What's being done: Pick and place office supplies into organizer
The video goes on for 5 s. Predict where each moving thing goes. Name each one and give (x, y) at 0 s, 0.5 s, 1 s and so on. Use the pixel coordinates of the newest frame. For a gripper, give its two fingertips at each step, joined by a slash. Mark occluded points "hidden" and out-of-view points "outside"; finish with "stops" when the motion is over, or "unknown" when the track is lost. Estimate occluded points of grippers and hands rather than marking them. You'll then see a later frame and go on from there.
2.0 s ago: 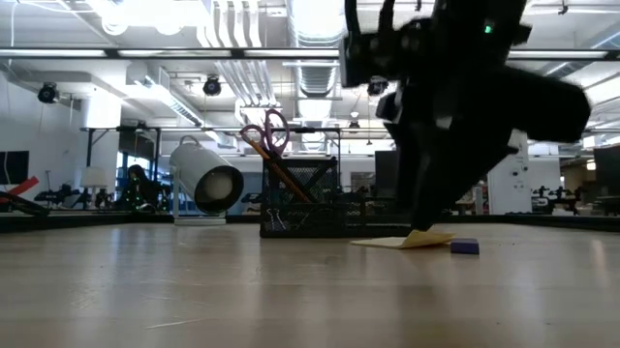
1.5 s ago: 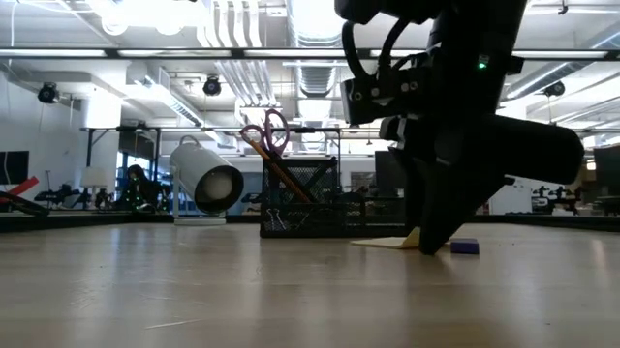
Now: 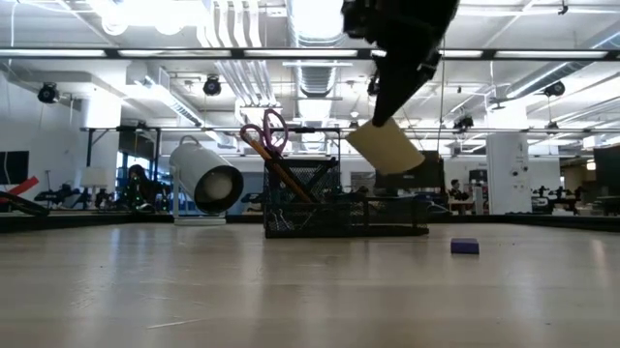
yellow sticky note pad: (385, 146) (386, 189) (385, 202) (387, 214) (390, 225) stops
purple eraser: (464, 246) (464, 246) (464, 246) (464, 246) (464, 246) (464, 246) (464, 246) (466, 246) (460, 237) (373, 174) hidden
robot's right gripper: (377, 126)/(377, 126) (370, 175)/(370, 175) (364, 179)/(364, 178) (359, 196)/(360, 195) (394, 163)/(381, 159) (486, 213)/(443, 203) (495, 250)/(450, 237) (493, 259)/(451, 252) (474, 256)/(459, 253) (365, 142)/(360, 142) (306, 189)/(306, 188)

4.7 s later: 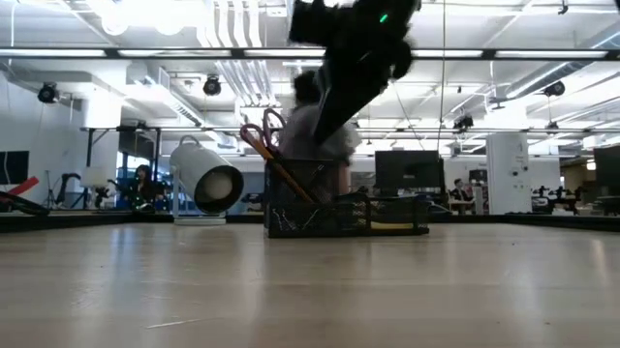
robot's left gripper: outside outside outside outside outside outside outside (161, 22)/(151, 5) (165, 60)/(158, 44) (138, 40)/(121, 22) (158, 92)/(150, 81)
robot's right gripper: (317, 140)/(315, 140) (307, 194)/(307, 193) (351, 146)/(352, 145) (402, 43)/(401, 47) outside outside outside outside outside/(514, 2) outside (532, 7)/(525, 15)

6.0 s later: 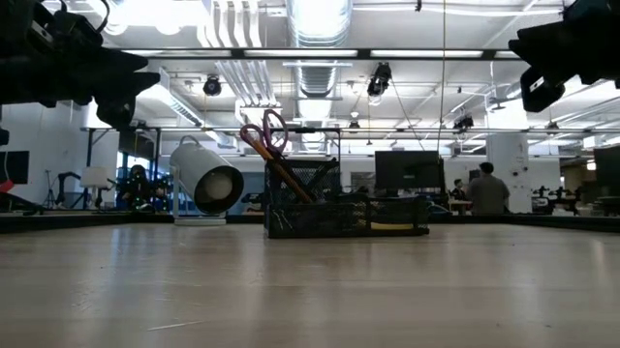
robot's right gripper: (517, 36)/(510, 43) (513, 45)/(507, 52) stops

